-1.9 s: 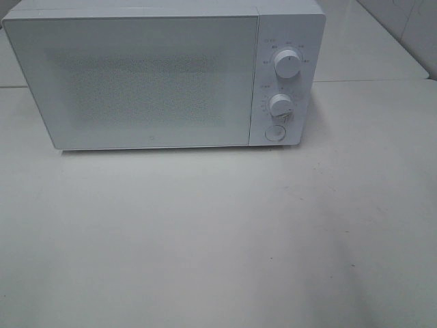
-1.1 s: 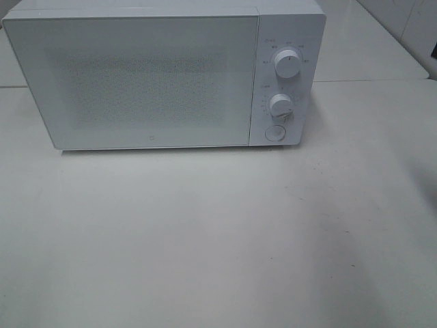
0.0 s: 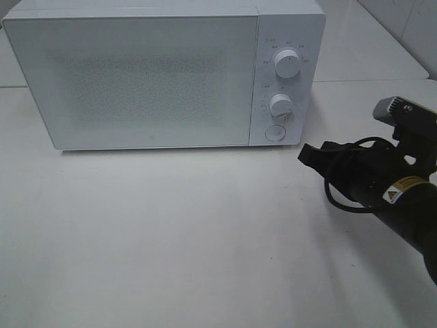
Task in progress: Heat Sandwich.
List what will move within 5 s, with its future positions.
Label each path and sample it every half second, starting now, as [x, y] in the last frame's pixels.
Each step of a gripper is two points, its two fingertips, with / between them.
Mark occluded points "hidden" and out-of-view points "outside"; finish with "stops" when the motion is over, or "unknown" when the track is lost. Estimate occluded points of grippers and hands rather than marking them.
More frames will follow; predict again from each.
white microwave door: [140, 82] [140, 82] [140, 82] [140, 82] [140, 82] [140, 82] [140, 82] [140, 82] [140, 82] [135, 102] [100, 133]
black robot gripper: [324, 146]/[329, 146] [292, 140]/[296, 142] [268, 130]/[270, 134] [270, 138]/[271, 142] [277, 135]/[278, 139] [279, 130]/[279, 134] [274, 131]/[274, 135] stops

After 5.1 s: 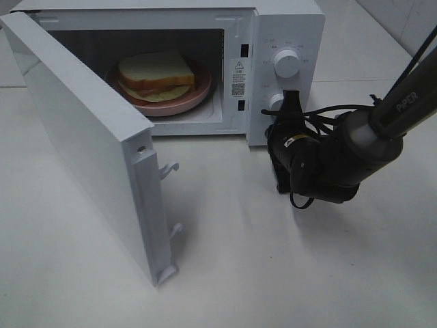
white microwave door: [92, 139] [82, 143] stops
black robot gripper: [272, 131]/[272, 135] [272, 131]/[272, 135] [286, 127]/[287, 131] [316, 135]/[317, 140] [328, 137]/[330, 141] [327, 100]/[331, 102] [327, 76]/[333, 82] [328, 74]/[336, 87] [354, 98]/[363, 116] [373, 121]/[385, 146] [369, 139]/[389, 176]

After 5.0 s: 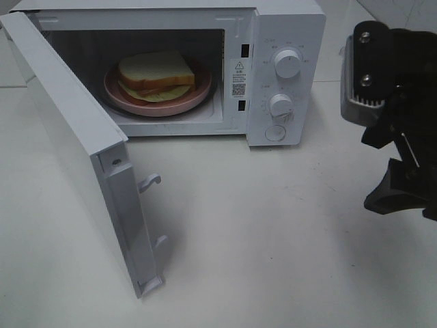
black robot gripper: [369, 139]/[389, 176] [302, 134]/[314, 171] [239, 119]/[249, 152] [199, 106]/[205, 134] [177, 97]/[180, 123] [168, 89]/[169, 114] [168, 85]/[166, 109] [170, 89]/[166, 112] [170, 99]/[165, 121] [168, 104]/[164, 119] [165, 108]/[164, 115]

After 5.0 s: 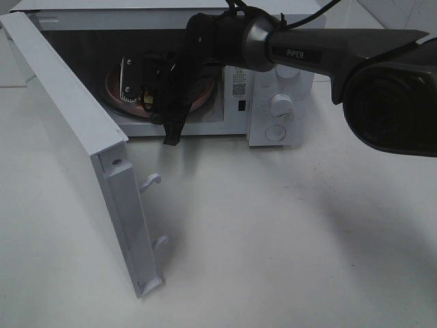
pink plate: [160, 87] [162, 87] [164, 87] [157, 89] [154, 91] [158, 90] [162, 97] [166, 107] [195, 128] [235, 148] [267, 158]
sandwich: [159, 76] [161, 76] [163, 76] [156, 77] [154, 79] [157, 77] [160, 85] [163, 94] [190, 114] [228, 133] [259, 143]
black robot gripper: [165, 108]/[164, 115] [166, 107]/[165, 114] [167, 105]/[167, 113] [159, 107]/[158, 115] [153, 109]/[152, 117] [161, 110]/[161, 118] [177, 122]/[177, 130] [194, 136]/[195, 144] [235, 160]/[237, 169] [285, 184]/[287, 193] [316, 194]/[317, 204]

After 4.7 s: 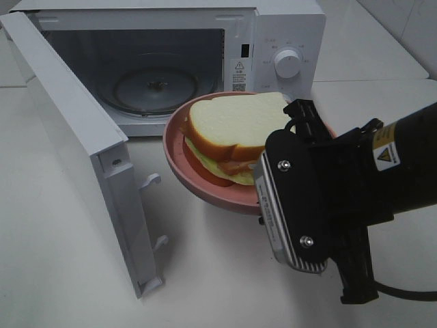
pink plate: [251, 153] [279, 161] [382, 138] [436, 159] [436, 188] [436, 197] stops
sandwich: [242, 138] [270, 146] [377, 125] hidden hidden [436, 185] stops
black robot gripper: [303, 192]/[305, 202] [324, 195]/[326, 205] [402, 160]/[401, 169] [434, 151]/[429, 159] [430, 170]/[422, 177] [417, 169]/[407, 177] [431, 147]/[408, 157] [436, 125]/[416, 140] outside outside outside

